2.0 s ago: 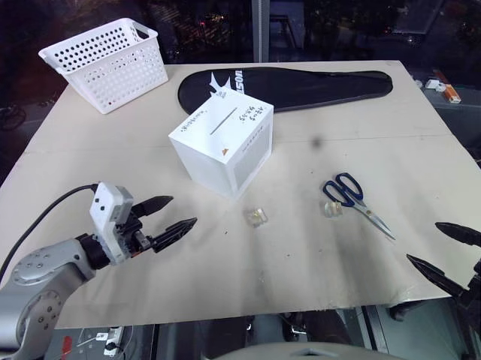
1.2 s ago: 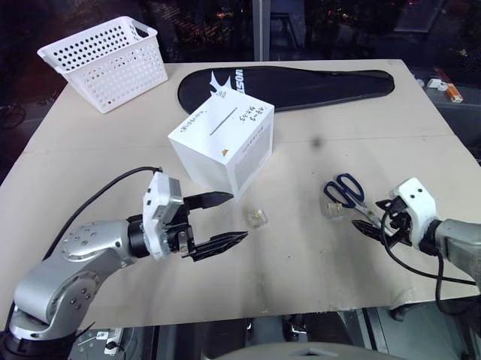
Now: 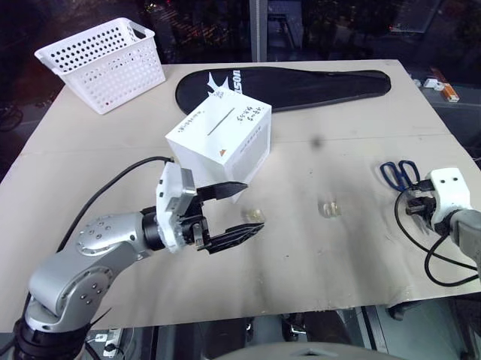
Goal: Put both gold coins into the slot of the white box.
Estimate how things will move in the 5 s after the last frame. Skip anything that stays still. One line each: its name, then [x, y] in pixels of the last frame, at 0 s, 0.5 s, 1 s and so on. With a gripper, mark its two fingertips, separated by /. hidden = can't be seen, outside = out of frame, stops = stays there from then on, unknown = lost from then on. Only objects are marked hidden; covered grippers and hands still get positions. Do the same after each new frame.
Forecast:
gold coin: [334, 208] [334, 208] [334, 208] [334, 208] [334, 208] [334, 208] [335, 205] [326, 203] [303, 199] [280, 196] [267, 189]
left gripper: [248, 185]/[265, 223] [246, 186]/[262, 222] [240, 183]/[253, 219] [232, 194]/[243, 231] [233, 198]/[243, 237] [234, 198]/[245, 237] [236, 196]/[247, 234] [241, 193]/[251, 227] [254, 191]/[262, 216] [268, 189]/[272, 205] [268, 184]/[271, 194]
right gripper: [410, 191]/[406, 196] [412, 187]/[388, 193] [360, 197]/[333, 210] [348, 202]/[331, 212] [344, 203]/[330, 213] [341, 204]/[330, 213] [339, 205]/[334, 209] [329, 204]/[327, 207] [308, 199]/[306, 204] [286, 195]/[284, 201] [280, 191]/[278, 198]

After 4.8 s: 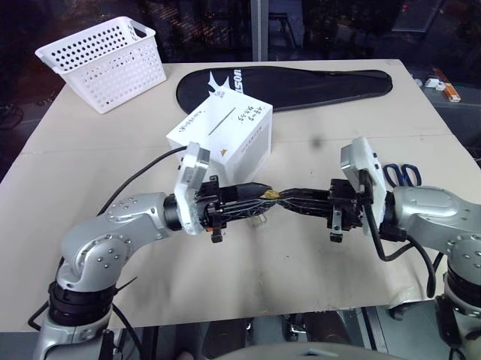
gold coin: [271, 194] [262, 180] [247, 152] [231, 133] [216, 115] [217, 119] [219, 121] hidden hidden hidden hidden
left gripper: [273, 188]/[277, 200] [260, 177]/[263, 185] [243, 152]/[245, 155] [229, 133]/[231, 135] [216, 113]/[218, 115] [217, 119]/[219, 121] [219, 120]/[221, 123] [212, 110]/[233, 119] [204, 191]/[214, 216] [202, 211]/[211, 242] [225, 214]/[236, 238]
right gripper: [277, 193]/[276, 200] [284, 186]/[282, 195] [301, 173]/[298, 184] [317, 152]/[312, 163] [333, 130]/[326, 142] [334, 129]/[327, 141] [334, 123]/[327, 135] [324, 141]/[317, 153] [270, 207]/[266, 218] [258, 205]/[255, 215] [284, 199]/[275, 229]

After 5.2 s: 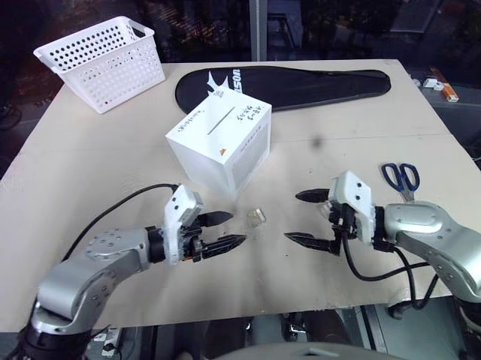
left gripper: [234, 215]/[247, 237] [249, 208]/[262, 222] [256, 209]/[264, 218] [251, 209]/[259, 220] [249, 209]/[256, 221] [248, 209]/[256, 221] [253, 206]/[258, 219] [256, 202]/[261, 217] [259, 202]/[263, 217] [263, 200]/[267, 215] [259, 201]/[261, 216]
right gripper: [295, 196]/[283, 234] [338, 193]/[323, 238] [340, 189]/[323, 233] [340, 189]/[322, 233] [339, 190]/[322, 234] [340, 190]/[321, 234] [340, 192]/[321, 237] [340, 191]/[324, 240] [344, 191]/[330, 242] stops

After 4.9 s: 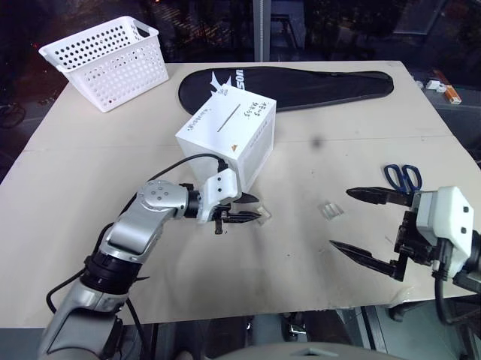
left gripper: [259, 200]/[262, 215] [258, 202]/[260, 217] [261, 200]/[262, 213] [260, 202]/[261, 216] [260, 206]/[260, 214] [259, 209]/[259, 212] [260, 210]/[259, 215] [264, 208]/[264, 214] [265, 208]/[265, 213] [270, 210]/[270, 214] [270, 204]/[270, 207]

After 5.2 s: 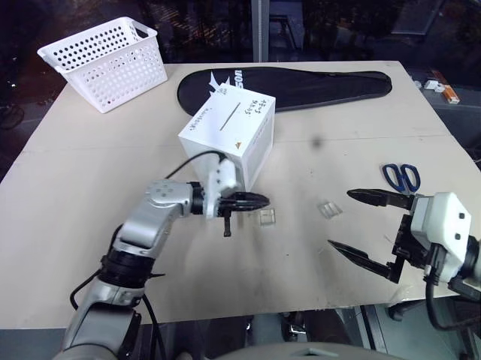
gold coin: [268, 214] [268, 214] [268, 214] [268, 214] [268, 214] [268, 214] [269, 214] [271, 212] [268, 193] [248, 110] [234, 82]
left gripper: [269, 200]/[269, 202] [254, 181]/[259, 194] [262, 196]/[267, 213] [270, 206]/[271, 216] [272, 209]/[273, 217] [275, 209]/[276, 217] [274, 210]/[274, 216] [273, 210]/[273, 214] [269, 192]/[270, 195] [251, 109]/[253, 113] [238, 82]/[240, 85]
right gripper: [346, 193]/[328, 240] [346, 181]/[326, 229] [345, 181]/[325, 230] [344, 186]/[324, 234] [347, 185]/[326, 233] [354, 194]/[335, 241] [362, 198]/[342, 245] [366, 197]/[346, 244] [366, 194]/[346, 241] [368, 178]/[346, 226] [366, 163]/[342, 211]

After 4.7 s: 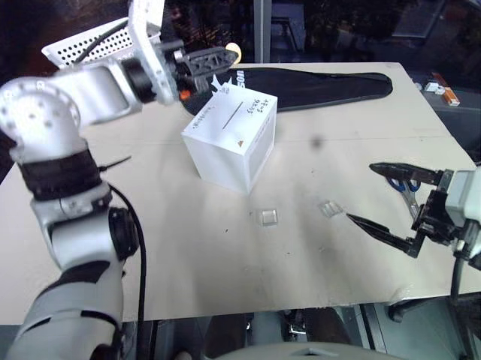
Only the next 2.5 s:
gold coin: [232, 53] [236, 102] [228, 110] [228, 111] hidden hidden
left gripper: [236, 52]/[238, 56] [240, 102]/[241, 105] [230, 110]/[232, 112] [231, 110]/[232, 113] [232, 88]/[238, 93] [203, 166]/[222, 193]
right gripper: [369, 166]/[346, 214] [364, 162]/[340, 209] [365, 163]/[340, 209] [374, 146]/[346, 195] [380, 148]/[351, 195] [420, 193]/[389, 228]

